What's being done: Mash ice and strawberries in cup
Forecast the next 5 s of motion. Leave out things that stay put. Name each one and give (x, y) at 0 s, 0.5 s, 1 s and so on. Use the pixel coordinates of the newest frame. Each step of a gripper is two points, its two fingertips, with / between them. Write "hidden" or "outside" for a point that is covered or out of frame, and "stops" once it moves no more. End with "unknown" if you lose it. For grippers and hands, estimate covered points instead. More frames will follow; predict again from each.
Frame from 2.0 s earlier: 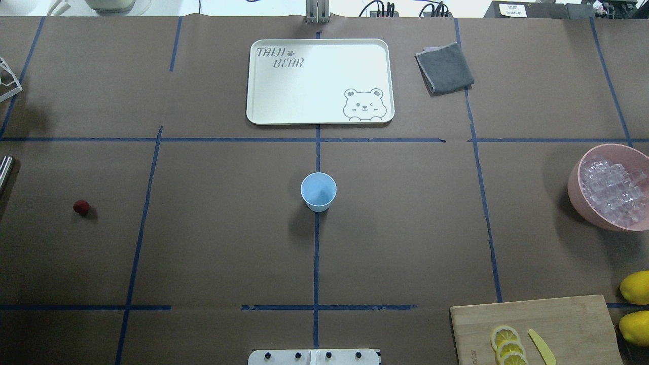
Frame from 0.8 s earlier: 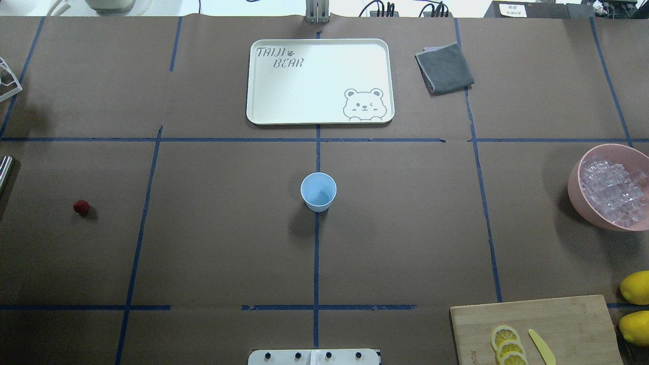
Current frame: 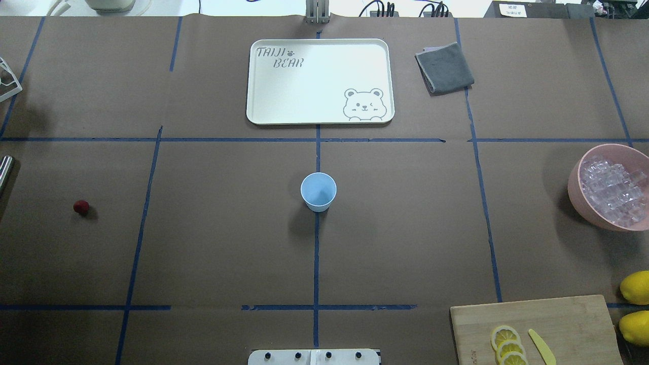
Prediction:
clear ice cube: (611, 202) (611, 202) (611, 202) (611, 202) (611, 202) (611, 202) (611, 202) (611, 202) (611, 202) (609, 193) (565, 174)
robot's right gripper: outside outside outside (604, 191)/(646, 199) (595, 200)/(634, 213) (600, 202)/(638, 215) (597, 198)/(634, 211) (598, 199)/(630, 210) (602, 201)/(617, 206) (599, 188)/(613, 193) (563, 169)/(576, 175)

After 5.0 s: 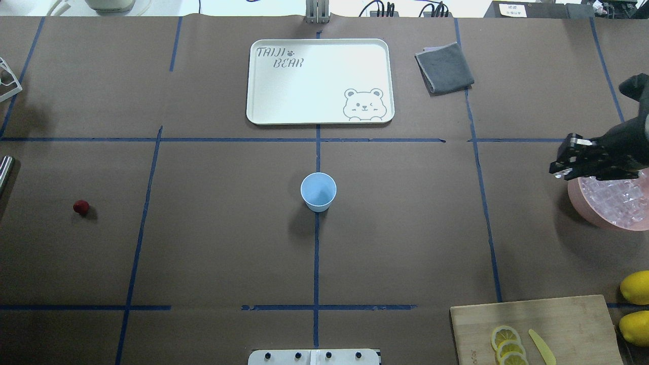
clear ice cube: (563, 173) (493, 181) (381, 178) (324, 175) (319, 190) (316, 197) stops
robot's right gripper: (559, 169)/(572, 175) (443, 181)/(455, 187) (346, 172)/(357, 180) (313, 173)/(324, 181) (309, 183)/(321, 191) (306, 174)/(337, 196) (413, 161)/(448, 182) (555, 175)/(595, 182) (618, 193)/outside (627, 199)/outside (615, 204)/outside

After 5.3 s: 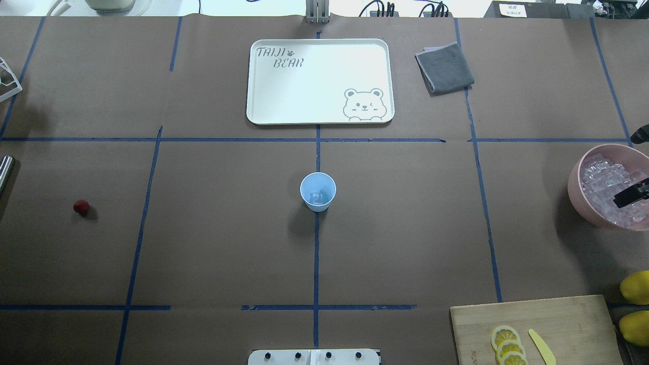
clear ice cube: (628, 200) (628, 199) (628, 198) (626, 193) (582, 184) (496, 178) (367, 188) (326, 181) (322, 193) stops
robot's right gripper: (616, 204)/outside (619, 204)/(648, 192) (622, 202)/(640, 195) (623, 192)/(632, 188) (595, 179)/(604, 177) (474, 181)/(483, 182) (361, 189)/(371, 192) (318, 182)/(327, 186) (314, 186)/(323, 190) (305, 181)/(337, 194) (369, 181)/(409, 189)

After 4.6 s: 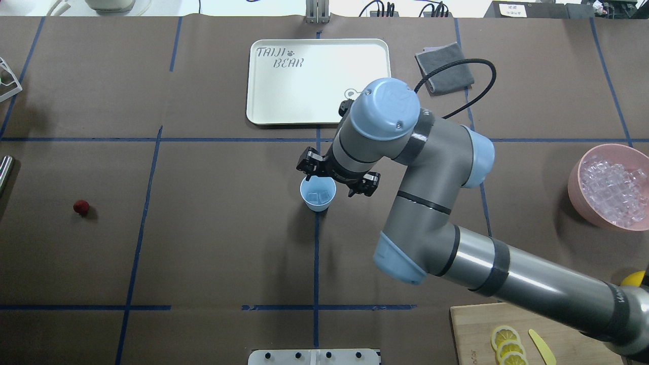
robot's right gripper: (307, 179)/(344, 193) (394, 183)/(433, 189) (531, 194)/(569, 186) (604, 189)/(644, 180) (607, 190)/(648, 181) (601, 187)/(637, 177) (601, 186)/(633, 177) (599, 184)/(629, 177) (600, 185)/(628, 178) (600, 186)/(627, 180) (607, 187)/(616, 185)

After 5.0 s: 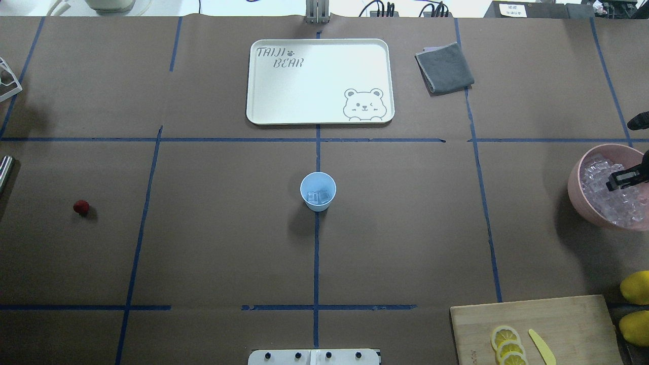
clear ice cube: (610, 188) (604, 171) (542, 152) (431, 172) (351, 184) (328, 188) (323, 194) stops
robot's right gripper: (607, 187)/(616, 185) (602, 175)/(611, 173) (549, 152)/(559, 152) (432, 168)/(442, 171) (339, 184)/(348, 188) (319, 190)/(328, 194) (315, 191)/(324, 196) (300, 183)/(330, 197) (348, 168)/(387, 187) (468, 174)/(510, 186) (585, 186)/(629, 188)

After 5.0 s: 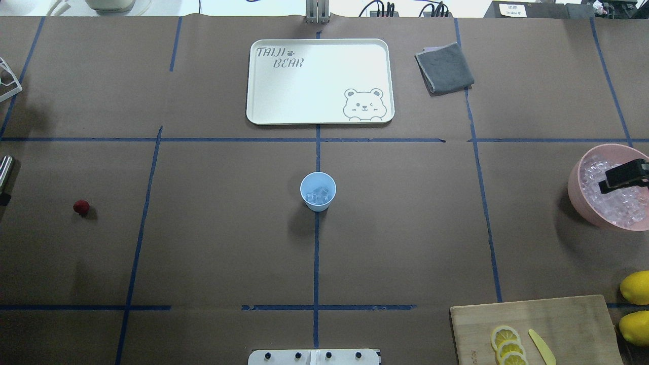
red strawberry: (81, 207) (81, 207) (81, 207) (81, 207) (81, 207) (81, 207) hidden (233, 198) (277, 196) (317, 191) (318, 188)
robot's left gripper: outside (32, 203)/(71, 207) (66, 204)/(102, 205) (66, 208)/(102, 209) (66, 209)/(101, 210) (74, 211)/(96, 211) (92, 209)/(104, 209) (188, 196)/(200, 192) (289, 202)/(301, 197) (314, 195)/(326, 190) (315, 187)/(326, 182)
robot's right gripper: (589, 187)/(633, 188) outside outside outside outside outside stops

